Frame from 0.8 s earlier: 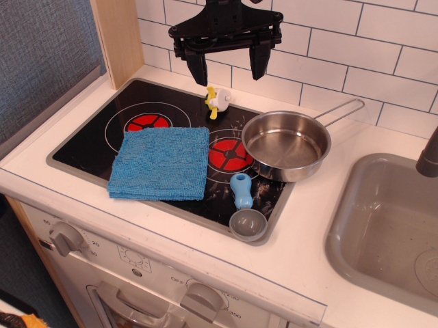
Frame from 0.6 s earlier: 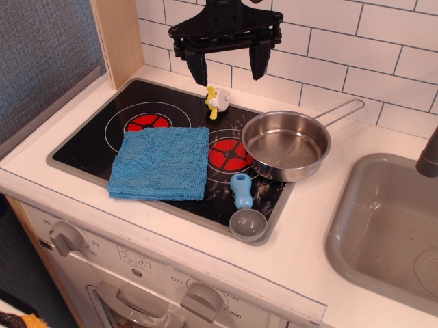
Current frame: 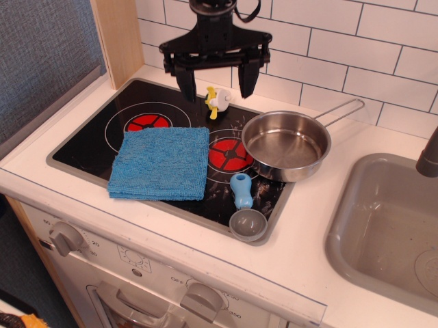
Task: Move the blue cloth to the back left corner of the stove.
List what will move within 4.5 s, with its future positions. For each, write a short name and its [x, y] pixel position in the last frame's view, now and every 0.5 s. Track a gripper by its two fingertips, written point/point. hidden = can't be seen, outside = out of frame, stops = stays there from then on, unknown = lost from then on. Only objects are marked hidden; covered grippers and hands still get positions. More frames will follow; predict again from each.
blue cloth: [162, 163] [161, 163] [160, 160] [159, 157] [157, 154] [156, 135] [154, 115] [153, 100] stops
robot gripper: [191, 102]/[246, 98] [149, 115]/[210, 110] [143, 135]/[200, 130] [138, 155]/[190, 149] [132, 176]/[181, 169] [131, 152]/[177, 145] [131, 128]/[174, 122] [129, 104]/[171, 98] [121, 81]/[167, 72] [114, 57]/[162, 46]

